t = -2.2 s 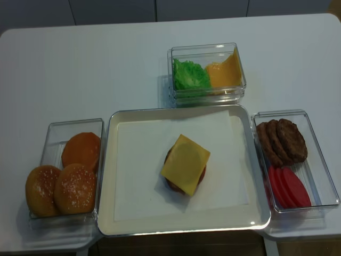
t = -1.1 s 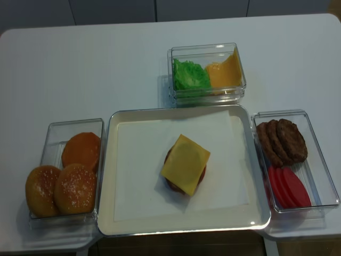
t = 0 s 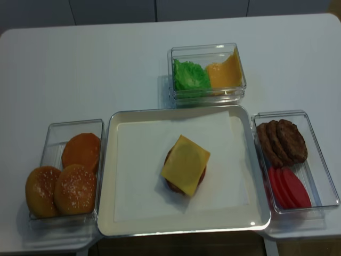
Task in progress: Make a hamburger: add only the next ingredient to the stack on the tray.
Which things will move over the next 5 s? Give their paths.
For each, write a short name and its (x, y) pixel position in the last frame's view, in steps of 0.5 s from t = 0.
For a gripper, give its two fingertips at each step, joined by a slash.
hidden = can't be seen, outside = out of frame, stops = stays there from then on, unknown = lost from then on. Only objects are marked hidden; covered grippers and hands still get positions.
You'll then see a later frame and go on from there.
sesame top bun: (44, 191) (44, 191) (44, 191) (44, 191) (44, 191) (44, 191) (44, 191) (44, 191) (46, 191) (48, 190) (45, 182)
black robot gripper: outside (34, 160)/(26, 166) (28, 160)/(19, 165) (34, 170)/(25, 175) (40, 176)/(29, 181) (41, 174)/(30, 180) (43, 178)/(32, 183) (43, 178)/(33, 183) (44, 179)/(35, 183) (44, 180)/(38, 183) (41, 170)/(36, 174)

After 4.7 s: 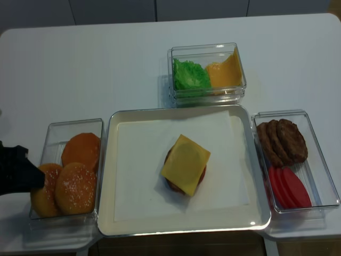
sesame top bun: (48, 190) (44, 177) (43, 151) (50, 125) (87, 116) (131, 127) (170, 142) (191, 139) (196, 143) (197, 148) (197, 151)
black robot gripper: (44, 180)/(39, 183) (39, 164)/(35, 168) (37, 139)/(33, 143) (43, 113)/(38, 117) (78, 104)/(74, 109) (123, 114)/(118, 119) (163, 127)/(158, 132) (184, 125)/(180, 131) (188, 127)/(184, 133) (189, 131)/(185, 137) (189, 134)/(185, 140)

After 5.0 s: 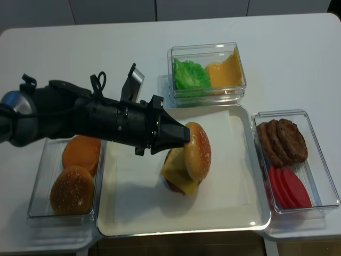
sesame top bun: (197, 151) (193, 142) (193, 145) (193, 151) (193, 156) (193, 157) (189, 159) (189, 164) (190, 167) stops
black robot gripper: (189, 134)/(185, 140) (184, 126)/(180, 132) (184, 128)/(180, 134) (185, 135)/(180, 140) (184, 140)/(180, 146) (183, 141)/(179, 148) (175, 137)/(170, 149) (173, 141)/(164, 152) (161, 145)/(149, 154) (113, 158)/(100, 159) (72, 168)/(53, 177)

